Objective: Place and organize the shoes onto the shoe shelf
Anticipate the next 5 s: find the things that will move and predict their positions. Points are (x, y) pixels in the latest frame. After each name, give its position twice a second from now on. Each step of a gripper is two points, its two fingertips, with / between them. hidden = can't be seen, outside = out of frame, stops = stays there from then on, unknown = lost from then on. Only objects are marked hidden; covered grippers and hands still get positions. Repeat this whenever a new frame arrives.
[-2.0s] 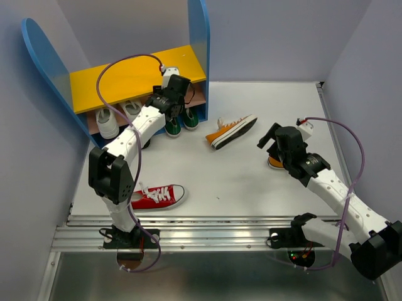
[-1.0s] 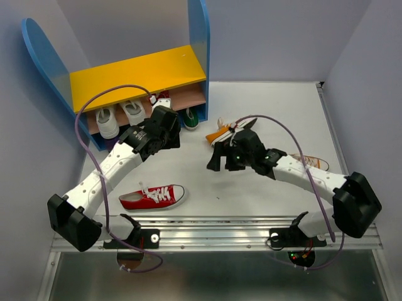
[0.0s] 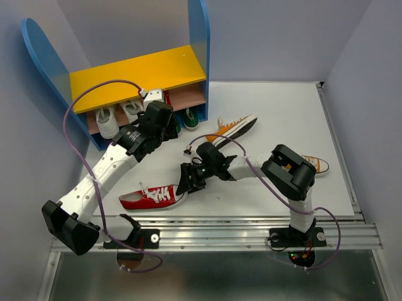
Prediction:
red sneaker: (153, 197) (163, 187) (186, 176) (186, 176) (186, 176) (186, 178) (186, 182) (186, 183) (187, 183) (191, 176) (202, 160)
robot's left gripper: (156, 131)/(172, 129) (157, 129)/(173, 127) (158, 138)/(173, 137) (155, 156)/(167, 155) (159, 171)/(173, 169) (172, 182)/(184, 180) (177, 182)/(187, 183) (173, 189)/(184, 190) (177, 191)/(188, 193) (187, 190)/(187, 190) (203, 169)/(203, 169)
robot's right gripper: (176, 195)/(183, 194) (188, 178)/(192, 179) (210, 166)/(219, 167) (216, 155)/(231, 154) (221, 148)/(239, 148) (224, 146)/(243, 146) (224, 146)/(243, 146) (224, 146)/(243, 146) (224, 146)/(243, 146) (224, 146)/(243, 146) (227, 143)/(246, 143)

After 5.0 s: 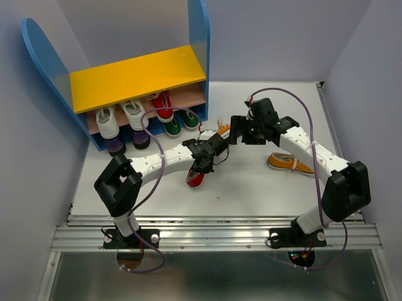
red sneaker: (202, 160) (200, 160) (199, 160) (199, 159) (198, 159) (198, 160) (194, 136) (191, 126) (189, 120) (189, 111) (189, 105)
robot's left gripper: (203, 169)/(203, 169) (194, 165)/(204, 166) (180, 170)/(191, 169) (188, 171)/(198, 171) (188, 171)/(201, 172) (199, 176)/(199, 176) (201, 149)/(201, 149) (202, 143)/(202, 143) (202, 131)/(202, 131) (201, 121)/(201, 121) (199, 113)/(199, 113)

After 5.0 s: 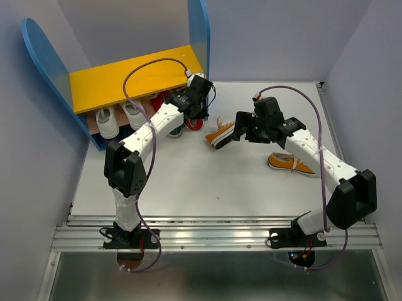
red sneaker: (189, 105) (190, 98) stops
orange sneaker: (232, 132) (232, 132) (232, 132) (232, 132) (232, 132) (232, 132) (232, 132) (235, 134) (241, 142) stops
robot's left gripper: (199, 114)/(199, 114) (197, 104)/(197, 104) (197, 100)/(197, 100) (193, 95)/(202, 95) (188, 88)/(198, 88) (211, 128)/(227, 133) (220, 129)/(234, 133) (231, 137)/(244, 142) (240, 141)/(251, 147) (215, 134)/(227, 138) (213, 138)/(225, 142)
robot's right gripper: (232, 137)/(252, 139) (233, 137)/(253, 140) (233, 138)/(253, 140) (233, 138)/(253, 140) (233, 139)/(254, 142) (250, 137)/(270, 145) (282, 129)/(301, 144) (282, 131)/(301, 146) (283, 131)/(302, 146) (280, 132)/(299, 146) (269, 143)/(284, 153)

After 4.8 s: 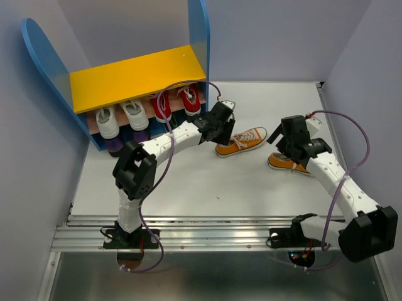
orange sneaker: (298, 164) (298, 164) (287, 162) (257, 168) (239, 172) (239, 172) (238, 171) (239, 157) (219, 128) (185, 97) (155, 67)
robot's left gripper: (214, 137)/(226, 141) (212, 136)/(225, 140) (209, 127)/(223, 130) (203, 121)/(217, 123) (194, 139)/(207, 141) (212, 175)/(226, 180) (220, 181)/(222, 182) (214, 175)/(214, 175) (208, 146)/(208, 146) (168, 124)/(168, 124) (145, 96)/(145, 96)
robot's right gripper: (272, 140)/(290, 153) (265, 146)/(279, 154) (267, 156)/(267, 156) (225, 174)/(225, 174) (220, 161)/(240, 159) (261, 133)/(281, 142) (261, 133)/(281, 142) (263, 132)/(283, 142) (284, 128)/(302, 143) stops

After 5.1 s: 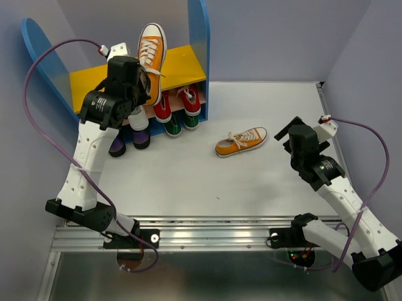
orange sneaker: (151, 64) (118, 67) (97, 72) (87, 75) (88, 83) (89, 87) stops
robot's left gripper: (140, 93)/(140, 93) (110, 96)/(110, 96) (89, 99)/(89, 99) (79, 100)/(79, 100) (76, 105)/(83, 101) (73, 86)/(86, 79) (145, 70)/(160, 70) (210, 123)/(221, 128) (214, 140)/(226, 147) (216, 139)/(226, 146) (214, 135)/(224, 140)
robot's right gripper: (284, 129)/(302, 144) (283, 130)/(301, 145) (281, 131)/(300, 145) (278, 132)/(297, 146) (278, 132)/(297, 146) (275, 133)/(294, 147) (269, 136)/(288, 149) (272, 133)/(291, 147) stops

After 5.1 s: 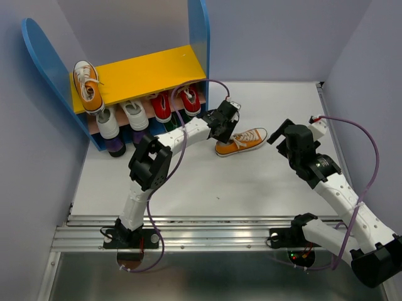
orange sneaker: (241, 142) (241, 142) (237, 126) (210, 95) (171, 68) (137, 63) (119, 66) (115, 74) (117, 79) (120, 82) (120, 82)
robot's left gripper: (215, 135)/(224, 139) (218, 143)/(218, 143) (212, 130)/(212, 130) (185, 94)/(185, 94) (142, 80)/(142, 80) (113, 83)/(113, 83) (110, 96)/(110, 96) (110, 101)/(110, 101) (111, 105)/(113, 100) (105, 95)/(114, 79) (111, 73)/(128, 64)
robot's right gripper: (273, 134)/(292, 147) (273, 134)/(292, 147) (275, 133)/(294, 147) (289, 133)/(305, 149) (290, 133)/(307, 150) (289, 133)/(306, 150) (289, 133)/(306, 150) (289, 133)/(306, 150) (289, 133)/(306, 150) (290, 133)/(306, 150) (267, 141)/(287, 152)

